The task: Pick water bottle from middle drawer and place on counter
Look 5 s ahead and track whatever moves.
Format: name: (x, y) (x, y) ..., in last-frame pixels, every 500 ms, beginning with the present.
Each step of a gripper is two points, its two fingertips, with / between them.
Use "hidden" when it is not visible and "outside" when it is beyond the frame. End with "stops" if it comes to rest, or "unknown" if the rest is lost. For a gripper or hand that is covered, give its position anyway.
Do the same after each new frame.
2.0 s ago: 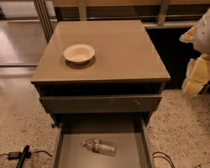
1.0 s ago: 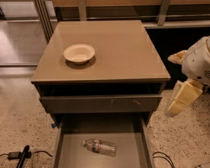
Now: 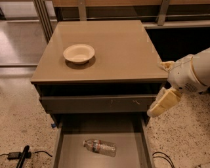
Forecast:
robot gripper with yellow fingers: (159, 64)/(149, 115) (147, 82)/(136, 128) (138, 95)/(128, 141) (132, 108)/(123, 154) (123, 115)/(117, 163) (121, 116)/(115, 164) (118, 117)/(112, 164) (114, 123)/(107, 165) (113, 127)/(105, 166) (111, 127)/(104, 165) (111, 127)/(103, 165)

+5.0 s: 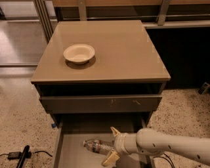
clear plastic water bottle: (100, 147) (100, 147) (100, 147) (100, 147) (99, 148) (98, 148) (98, 148) (100, 144) (105, 138) (109, 133) (113, 129)
robot gripper with yellow fingers: (111, 127)/(103, 165) (110, 130)/(101, 166) (110, 133)/(100, 167) (109, 136)/(100, 166) (107, 138)/(100, 161) (105, 141)/(100, 157) (104, 142)/(100, 155) (106, 138)/(102, 151) (111, 134)/(107, 146) (115, 129)/(112, 141) (119, 125)/(117, 137)

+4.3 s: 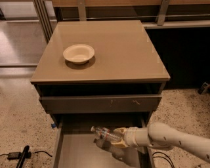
clear plastic water bottle: (108, 135) (112, 131) (116, 126) (121, 123) (130, 117) (143, 91) (144, 79) (135, 70) (125, 59) (120, 54) (119, 52)
robot gripper with yellow fingers: (114, 131)/(111, 143) (118, 126)/(115, 139) (122, 121)/(120, 135) (127, 118)/(125, 131) (137, 111)/(136, 126) (152, 83)/(149, 101) (154, 69)/(150, 89) (144, 60)/(142, 80) (135, 51)/(133, 68) (129, 47)/(126, 62) (128, 46)/(124, 60)

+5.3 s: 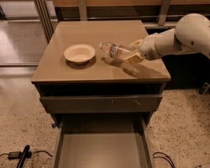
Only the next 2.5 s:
clear plastic water bottle: (120, 52) (122, 55) (124, 58) (125, 60) (126, 61) (126, 61)
robot gripper with yellow fingers: (128, 46)/(124, 60) (130, 48)/(126, 62) (132, 50)/(127, 64) (133, 52)/(128, 66) (137, 48)/(129, 73) (142, 44)/(130, 79)

